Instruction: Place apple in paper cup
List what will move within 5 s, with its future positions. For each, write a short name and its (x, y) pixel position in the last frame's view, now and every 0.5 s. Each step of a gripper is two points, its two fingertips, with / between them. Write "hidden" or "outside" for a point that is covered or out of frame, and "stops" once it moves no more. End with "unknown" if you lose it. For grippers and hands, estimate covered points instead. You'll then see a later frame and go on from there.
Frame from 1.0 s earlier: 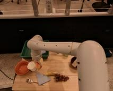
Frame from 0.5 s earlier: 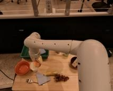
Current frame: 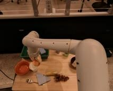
red apple: (36, 63) (36, 62) (35, 61) (33, 61) (32, 62) (34, 65) stops
robot's right gripper: (35, 62)/(34, 62) (34, 61)/(33, 61) (33, 61)/(32, 60) (36, 62)/(28, 60) (38, 62)/(25, 60) stops

